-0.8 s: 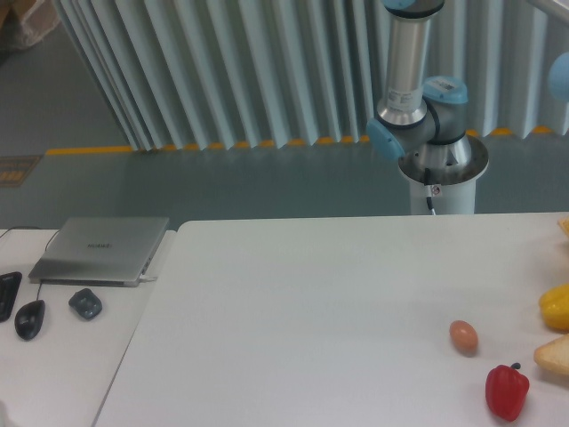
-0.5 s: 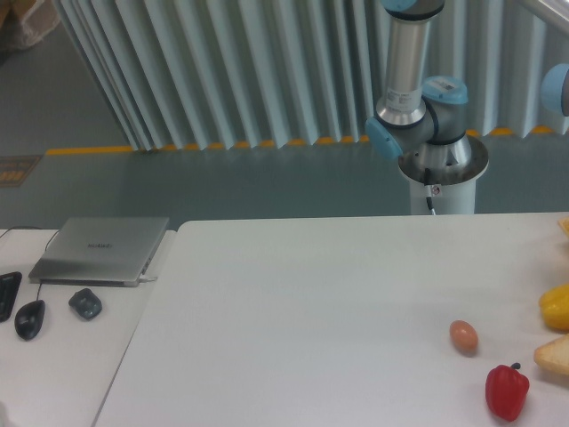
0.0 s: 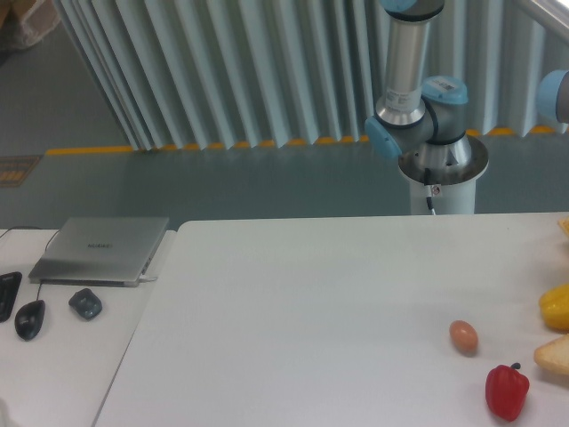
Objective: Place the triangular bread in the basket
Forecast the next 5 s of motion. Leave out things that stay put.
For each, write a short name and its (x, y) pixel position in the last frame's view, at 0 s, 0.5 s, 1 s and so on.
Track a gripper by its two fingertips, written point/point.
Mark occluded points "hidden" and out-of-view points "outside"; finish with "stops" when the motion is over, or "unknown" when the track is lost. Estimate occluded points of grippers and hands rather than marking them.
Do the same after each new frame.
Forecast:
gripper: outside outside outside outside outside outside/(559, 289) outside/(533, 324) outside/(537, 337) outside/(543, 337) outside/(545, 339) outside/(560, 356)

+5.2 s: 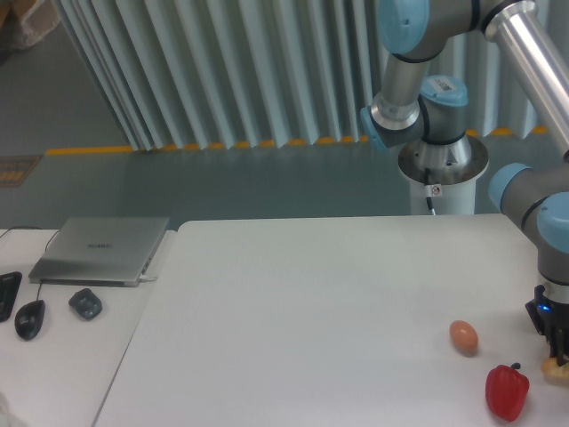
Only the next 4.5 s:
triangular bread: (562, 366) (564, 356) (565, 320) (567, 276) hidden hidden hidden hidden hidden hidden
gripper: outside/(563, 359) outside (566, 320)/(566, 320) outside outside outside outside outside outside outside

